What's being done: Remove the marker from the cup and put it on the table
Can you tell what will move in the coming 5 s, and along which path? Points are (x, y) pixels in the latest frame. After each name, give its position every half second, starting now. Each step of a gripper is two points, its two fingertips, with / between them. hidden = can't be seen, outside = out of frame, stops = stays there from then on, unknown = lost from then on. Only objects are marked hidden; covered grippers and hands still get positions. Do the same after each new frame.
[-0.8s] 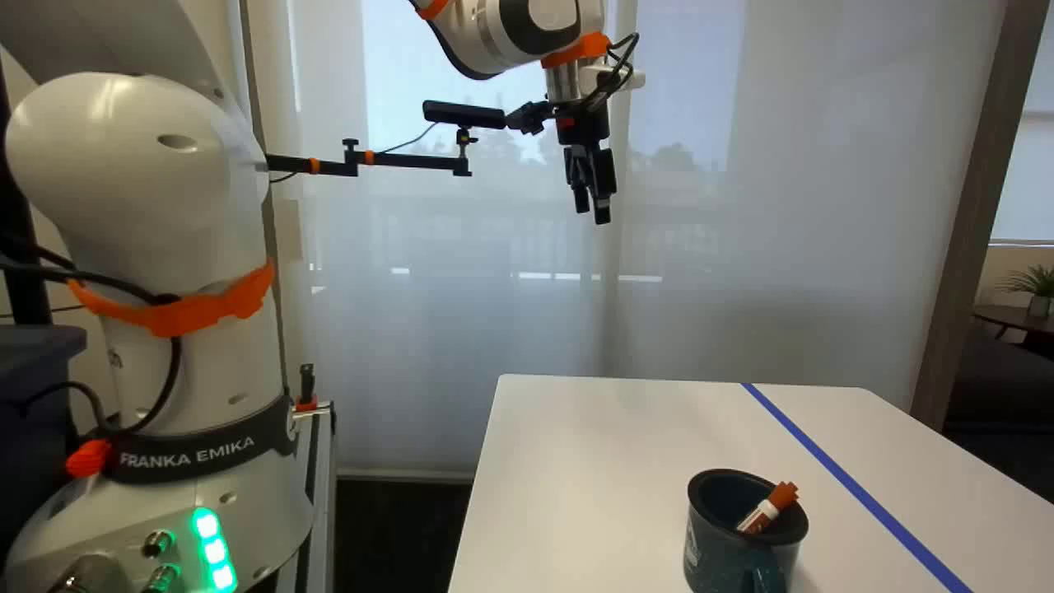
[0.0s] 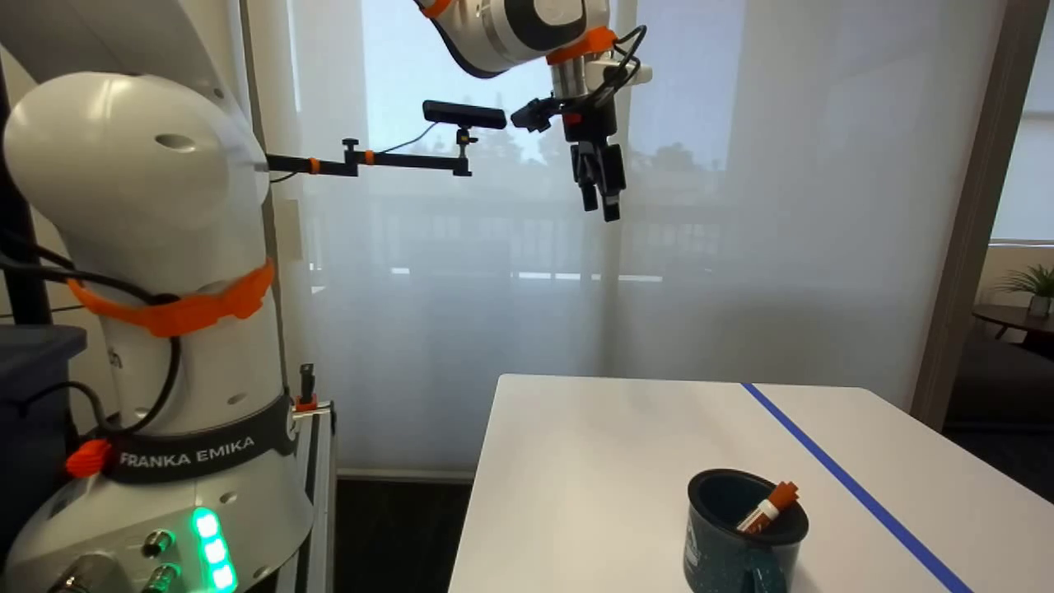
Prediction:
gripper: (614, 220)/(593, 211) (686, 211)/(661, 202) (748, 219)/(718, 209) (816, 269)/(771, 254) (825, 324)/(778, 307) (787, 385)/(746, 359) (794, 423)/(748, 391) (817, 447)/(769, 413) (773, 479)/(738, 436) (773, 479)/(738, 436) (756, 478)/(723, 434)

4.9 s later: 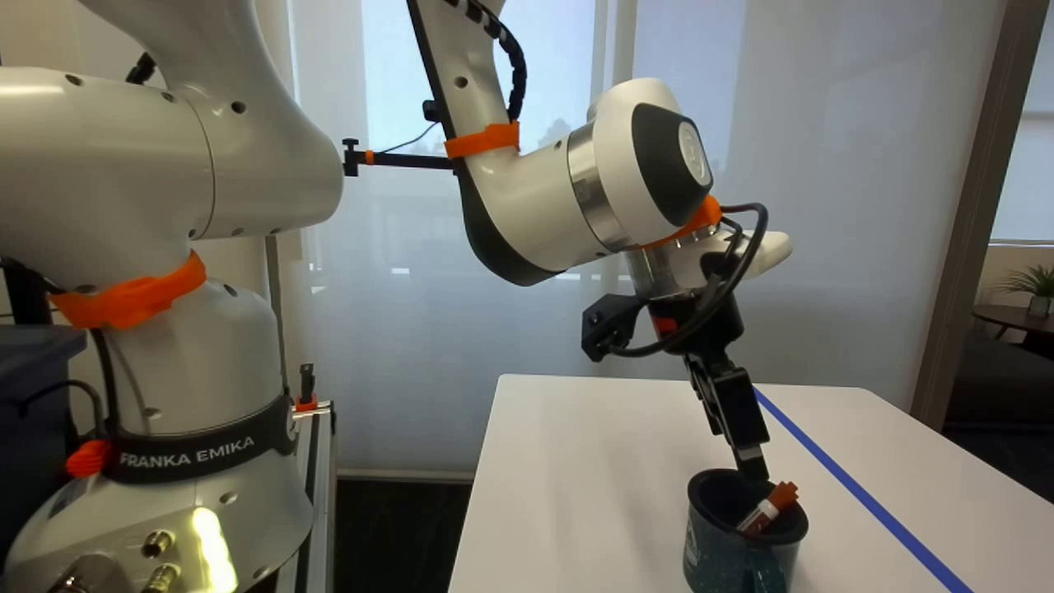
orange-capped marker: (756, 519) (756, 519) (756, 519) (756, 519) (752, 517) (746, 512) (726, 483) (738, 446) (721, 416) (696, 415) (677, 438)
gripper: (757, 479)/(724, 435) (753, 488)/(714, 439) (777, 515)/(725, 460) (779, 531)/(741, 490) (773, 533)/(748, 506) (763, 519)/(750, 506) (748, 473)/(736, 463) (767, 429)/(753, 421) (739, 395)/(727, 389) (716, 397)/(704, 391) (691, 433)/(681, 426)

